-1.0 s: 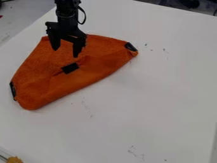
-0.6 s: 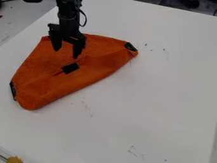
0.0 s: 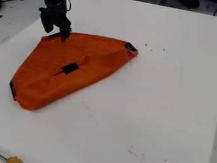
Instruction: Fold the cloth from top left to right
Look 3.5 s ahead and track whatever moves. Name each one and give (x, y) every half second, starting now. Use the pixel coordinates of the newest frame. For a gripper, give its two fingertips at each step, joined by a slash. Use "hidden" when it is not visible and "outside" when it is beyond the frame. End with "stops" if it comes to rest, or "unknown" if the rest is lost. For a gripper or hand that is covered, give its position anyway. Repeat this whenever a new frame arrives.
orange cloth with black taped corners: (66, 67) (66, 66) (65, 65) (66, 64) (66, 62) (69, 70) stops
black robot gripper: (48, 33)/(63, 40) (47, 31)/(60, 38) (54, 34)/(59, 36) (57, 34)/(61, 35) (65, 28)/(68, 29) (76, 49)/(80, 50) (78, 58)/(87, 60) (81, 68)/(94, 71)

